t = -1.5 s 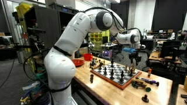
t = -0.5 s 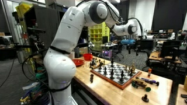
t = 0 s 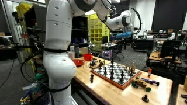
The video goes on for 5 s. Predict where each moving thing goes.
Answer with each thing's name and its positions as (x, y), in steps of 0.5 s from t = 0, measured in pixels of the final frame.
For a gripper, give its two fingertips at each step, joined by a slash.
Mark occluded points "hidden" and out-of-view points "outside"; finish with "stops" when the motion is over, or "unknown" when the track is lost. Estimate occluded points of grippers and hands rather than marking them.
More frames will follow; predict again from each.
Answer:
gripper: (134, 50)/(126, 49) (131, 48)/(122, 49) (131, 49)/(122, 49) (123, 51)/(114, 52) (113, 50)/(105, 51) (109, 50)/(102, 52) (110, 52)/(103, 54) (110, 53)/(103, 54) (110, 54)/(103, 55) (108, 56)/(101, 57) (108, 58)/(102, 58)

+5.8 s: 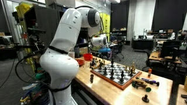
light wooden chess pawn: (104, 62) (105, 62) (106, 58) (109, 54) (116, 52) (123, 52) (123, 57) (123, 60) (122, 63) (122, 64) (122, 65)
gripper: (108, 60)/(103, 60) (106, 61)/(104, 61) (106, 56)/(105, 56) (107, 52)/(106, 53) (115, 48)/(114, 49) (123, 50)/(122, 50) (123, 55)/(122, 55) (124, 58)/(122, 58) (123, 60)/(122, 60) (123, 62)/(122, 62) (123, 63)/(122, 63)

